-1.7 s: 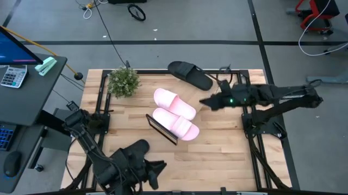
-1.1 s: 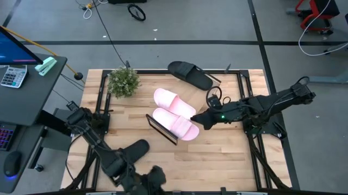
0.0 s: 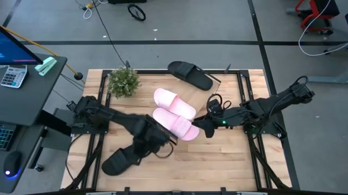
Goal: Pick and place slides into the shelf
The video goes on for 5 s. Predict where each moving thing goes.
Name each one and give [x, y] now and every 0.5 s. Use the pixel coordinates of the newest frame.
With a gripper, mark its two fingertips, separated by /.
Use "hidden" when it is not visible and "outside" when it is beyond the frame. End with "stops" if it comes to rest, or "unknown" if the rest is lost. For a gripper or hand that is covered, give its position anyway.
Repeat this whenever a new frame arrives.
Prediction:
black slide sandal: [126, 158] [126, 158] [126, 158] [126, 158] [126, 158] [126, 158] [125, 158] [124, 157] [123, 158] [129, 155] [139, 146]
robot's left gripper: [141, 154]/[140, 156] [147, 141]/[146, 143] [127, 153]/[126, 154] [122, 154]/[119, 157] [129, 150]/[124, 156] [126, 151]/[121, 156] [123, 157]/[117, 162] [121, 159]/[119, 160] [119, 163]/[119, 163] [119, 164]/[119, 165] [137, 150]/[137, 150]
robot's right gripper: [192, 123]/[194, 120] [191, 117]/[193, 114] [190, 113]/[193, 111] [189, 106]/[192, 105] [183, 108]/[186, 107] [180, 111]/[183, 110] [180, 111]/[183, 110] [180, 110]/[183, 110] [182, 109]/[185, 108] [190, 110]/[193, 109] [202, 111]/[204, 110]

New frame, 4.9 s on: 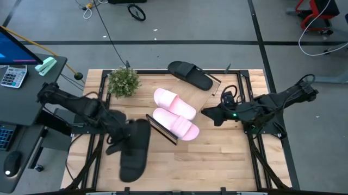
black slide sandal: [135, 151] [155, 127] [176, 104] [191, 89] [198, 88] [199, 91] [198, 95] [197, 97] stops
robot's left gripper: [132, 156]/[131, 156] [157, 122]/[157, 122] [179, 106]/[179, 105] [198, 83]/[198, 83] [203, 86]/[203, 86] [203, 90]/[203, 89] [204, 93]/[204, 93] [203, 96]/[204, 95] stops
robot's right gripper: [201, 112]/[203, 110] [208, 111]/[210, 108] [220, 115]/[221, 110] stops

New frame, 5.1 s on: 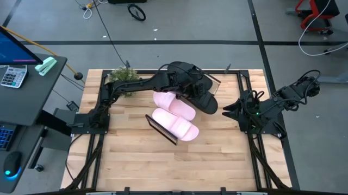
robot's left gripper: [201, 95]/[201, 95] [201, 96]/[201, 96] [201, 96]/[202, 96] [201, 98]/[203, 98] [200, 97]/[203, 96] [199, 96]/[204, 95] [198, 94]/[203, 94] [195, 91]/[202, 91] [195, 82]/[200, 84] [201, 99]/[201, 100] [203, 112]/[203, 112]

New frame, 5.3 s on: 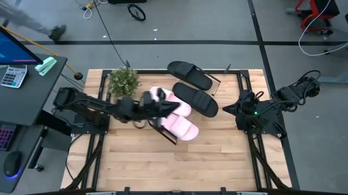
robot's left gripper: [181, 104]/[181, 104] [157, 94]/[157, 94] [140, 95]/[140, 95] [130, 96]/[130, 96] [125, 95]/[125, 95] [125, 97]/[125, 97] [126, 97]/[126, 97] [127, 99]/[127, 99] [135, 106]/[135, 106] [137, 108]/[137, 109] [137, 108]/[137, 109]
robot's right gripper: [223, 109]/[223, 109] [222, 108]/[222, 108] [222, 103]/[222, 103] [221, 101]/[221, 101] [221, 102]/[221, 102] [221, 102]/[221, 102] [221, 102]/[221, 102] [221, 102]/[221, 102] [221, 102]/[221, 102] [222, 102]/[222, 102] [219, 105]/[219, 105]

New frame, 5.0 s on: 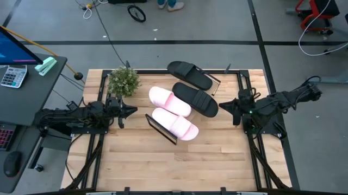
robot's right gripper: [219, 105]/[219, 105] [231, 96]/[231, 96] [224, 102]/[224, 102] [222, 105]/[222, 105] [221, 106]/[221, 106] [220, 111]/[220, 111] [218, 117]/[218, 117] stops

